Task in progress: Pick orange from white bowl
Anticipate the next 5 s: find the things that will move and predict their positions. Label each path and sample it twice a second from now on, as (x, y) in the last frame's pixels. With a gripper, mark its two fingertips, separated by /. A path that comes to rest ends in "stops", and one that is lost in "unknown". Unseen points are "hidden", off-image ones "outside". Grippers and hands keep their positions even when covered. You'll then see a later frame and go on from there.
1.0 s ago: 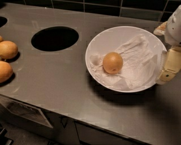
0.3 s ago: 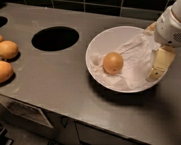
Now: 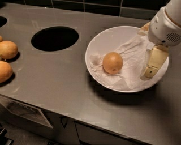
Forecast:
robot gripper: (139, 33)/(143, 78) (130, 35)/(135, 78) (126, 37)/(131, 78) (124, 39)/(129, 79) (120, 41)/(126, 79) (117, 42)/(123, 78) (114, 45)/(120, 78) (112, 49)/(117, 77) (112, 50)/(117, 78) (110, 51)/(115, 78) (110, 51)/(114, 78)

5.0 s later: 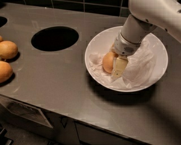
orange: (112, 62) (112, 62) (111, 63) (111, 63) (112, 63) (112, 63) (113, 61) (113, 58) (115, 54) (116, 50) (118, 45)
robot gripper: (110, 51)/(114, 78) (110, 52)/(113, 77) (109, 54)/(111, 75) (109, 54)/(111, 75) (109, 54)/(112, 75) (110, 53)/(112, 75) (111, 51)/(113, 73) (112, 48)/(114, 71) (113, 44)/(115, 67) (115, 38)/(117, 63) (116, 33)/(118, 59)

